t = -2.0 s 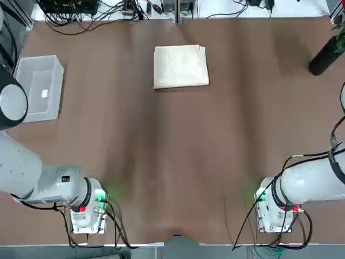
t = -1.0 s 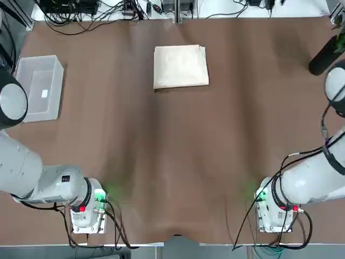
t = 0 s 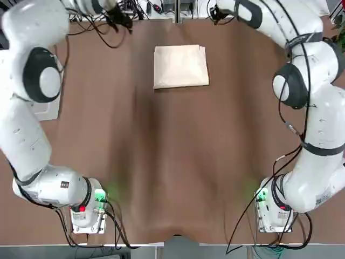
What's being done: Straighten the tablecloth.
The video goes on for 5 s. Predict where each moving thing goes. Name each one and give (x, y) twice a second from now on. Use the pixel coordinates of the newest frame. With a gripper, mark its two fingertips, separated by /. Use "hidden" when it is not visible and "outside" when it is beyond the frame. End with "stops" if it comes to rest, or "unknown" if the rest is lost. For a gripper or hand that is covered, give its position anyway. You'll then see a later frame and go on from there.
left gripper: (117, 32)/(131, 33) (129, 39)/(142, 39) (141, 46)/(154, 45) (154, 53)/(165, 51) (153, 54)/(164, 51) (153, 54)/(163, 52) (151, 54)/(161, 52) (153, 57)/(161, 56) (155, 56)/(159, 56) (158, 57)/(160, 58) (164, 65)/(166, 66)
right gripper: (213, 23)/(217, 24) (209, 31)/(212, 32) (205, 39)/(208, 40) (201, 47)/(203, 49) (201, 49)/(203, 50) stops

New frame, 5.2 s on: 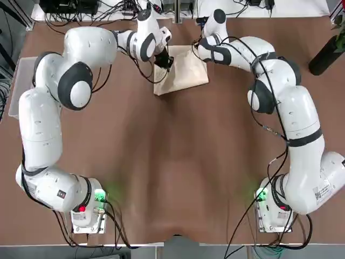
cream tablecloth: (181, 69) (181, 71) (183, 74) (186, 79) (187, 84) (186, 89) stops
left gripper: (167, 70)/(169, 71) (169, 85)/(171, 86) (170, 97)/(172, 98) (171, 107)/(173, 108) (169, 111)/(174, 113) (162, 103)/(173, 106) (144, 71)/(157, 72) (126, 39)/(142, 38) (104, 23)/(121, 22) outside outside
right gripper: (201, 51)/(203, 52) (201, 51)/(203, 52) (201, 51)/(203, 52) (201, 51)/(203, 52) (201, 50)/(204, 52) (201, 49)/(206, 51) (206, 46)/(214, 47) (210, 43)/(221, 43) (213, 56)/(223, 60) (209, 66)/(219, 70) (206, 71)/(214, 76)

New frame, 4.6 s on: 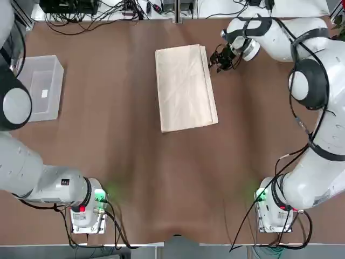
cream tablecloth: (186, 89) (186, 89) (186, 89) (186, 89) (186, 89) (185, 88) (189, 87) (206, 82) (221, 79) (236, 81) (249, 86)
right gripper: (209, 68)/(218, 72) (205, 72)/(214, 77) (202, 75)/(210, 80) (201, 76)/(209, 81) (200, 76)/(208, 81) (201, 78)/(205, 80) (207, 76)/(208, 78) (224, 72)/(225, 74) (239, 68)/(240, 70) (253, 65)/(254, 68) (266, 69)/(267, 71)

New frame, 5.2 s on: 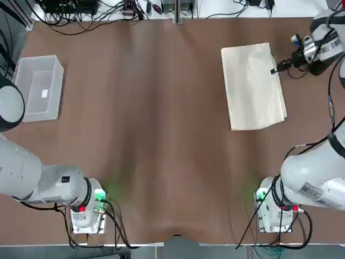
cream tablecloth: (252, 87) (259, 90) (262, 91) stops
right gripper: (271, 71)/(272, 73) (278, 78)/(279, 80) (283, 75)/(284, 77) (293, 58)/(295, 60) (292, 44)/(294, 46) (288, 53)/(292, 56) (283, 69)/(290, 71) (280, 77)/(288, 79) (278, 81)/(286, 83) (277, 83)/(284, 85) (277, 83)/(284, 84)

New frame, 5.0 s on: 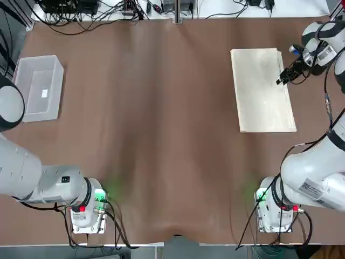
cream tablecloth: (263, 91) (263, 91) (263, 91) (262, 90) (262, 90) (261, 89) (261, 89) (259, 89) (253, 89) (230, 93) (218, 97)
right gripper: (277, 83)/(284, 84) (277, 83)/(282, 84) (277, 83)/(280, 85) (276, 81)/(278, 82) (272, 75)/(274, 76) (268, 68)/(270, 70) (257, 63)/(259, 65) (236, 59)/(238, 61) (215, 60)/(216, 63) (185, 72)/(187, 73) (175, 70)/(184, 74)

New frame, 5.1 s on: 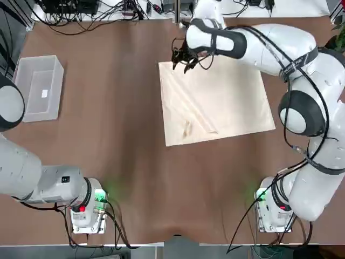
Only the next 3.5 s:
right gripper: (174, 69)/(184, 73) (205, 43)/(221, 47) (246, 23)/(264, 25) (281, 7)/(301, 7) (292, 5)/(313, 5) (295, 4)/(317, 4) stops

